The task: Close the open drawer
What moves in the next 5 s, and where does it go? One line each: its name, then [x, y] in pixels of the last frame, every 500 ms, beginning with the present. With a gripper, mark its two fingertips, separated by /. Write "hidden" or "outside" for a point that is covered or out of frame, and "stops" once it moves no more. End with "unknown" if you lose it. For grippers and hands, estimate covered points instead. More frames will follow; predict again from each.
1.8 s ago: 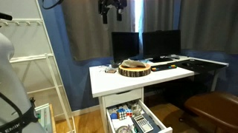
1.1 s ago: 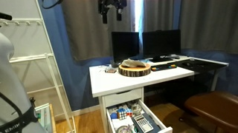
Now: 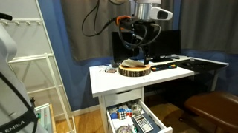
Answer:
gripper: [146, 64]/[136, 57] [151, 86]/[144, 73] [156, 113]/[147, 97] [156, 115]/[147, 99] [153, 115]/[146, 100] [158, 124]/[154, 110] [173, 129]/[171, 124] outside outside outside outside

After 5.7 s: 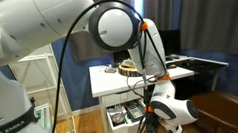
gripper: [146, 125]/[146, 124] [137, 119]/[137, 119] [133, 118]/[133, 117] [128, 115]/[128, 115] [125, 113]/[125, 113] [123, 113]/[123, 112] [122, 112]/[122, 112] [132, 107]/[132, 107] [150, 116]/[149, 111] [158, 125]/[150, 111] [154, 122]/[139, 105]

